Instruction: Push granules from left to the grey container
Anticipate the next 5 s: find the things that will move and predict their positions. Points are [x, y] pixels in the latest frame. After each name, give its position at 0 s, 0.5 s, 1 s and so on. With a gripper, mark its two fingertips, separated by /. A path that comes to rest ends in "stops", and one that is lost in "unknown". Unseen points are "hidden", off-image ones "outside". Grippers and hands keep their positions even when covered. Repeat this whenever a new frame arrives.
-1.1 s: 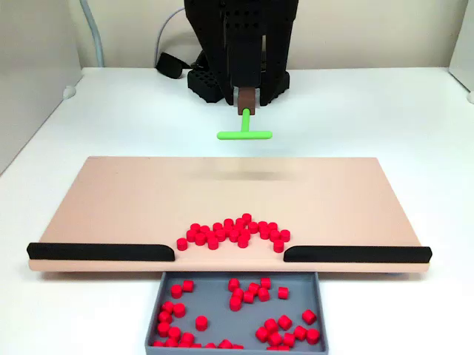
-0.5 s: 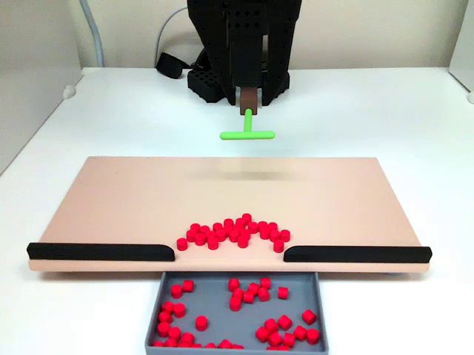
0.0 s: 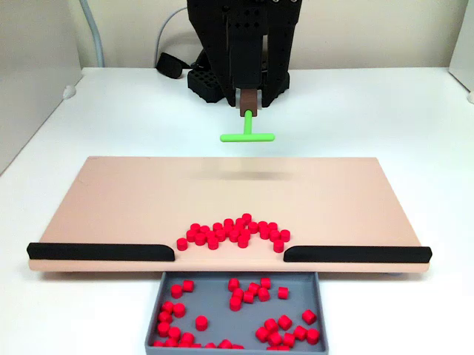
green T-shaped pusher with brown grip: [248, 121] [251, 121] [249, 121] [247, 121] [262, 120] [278, 110] [285, 122] [342, 171] [360, 200] [341, 214] [333, 222]
black robot gripper: [233, 104]/[265, 105] [236, 105]/[268, 105] [232, 105]/[265, 106] [229, 106]/[260, 105] [246, 105]/[278, 105] [278, 95]/[307, 101] [307, 103]/[326, 121] [374, 151]/[391, 175] [394, 180]/[410, 206] [376, 195]/[390, 223] [370, 203]/[383, 232]

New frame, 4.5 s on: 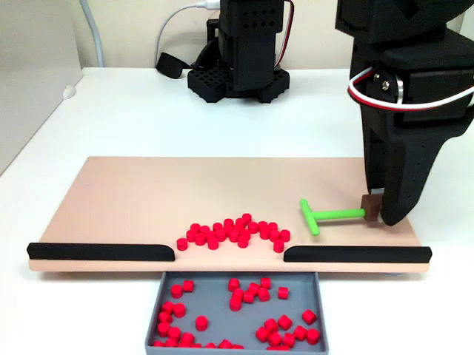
green T-shaped pusher with brown grip: [341, 214] [333, 222] [326, 229] [310, 231] [297, 235] [288, 241] [282, 248] [271, 221] [252, 142] [243, 100] [249, 113]
pile of red granules: [234, 232] [234, 232] [234, 232] [231, 233] [226, 234] [222, 235] [220, 235] stops
black robot gripper: [376, 195]/[390, 223] [370, 203]/[383, 232] [363, 211]/[376, 240] [348, 213]/[360, 243] [334, 215]/[348, 244] [321, 216]/[339, 244] [306, 219]/[331, 244] [285, 193]/[314, 211] [252, 124]/[283, 131] [232, 87]/[265, 88] [233, 100]/[266, 100]

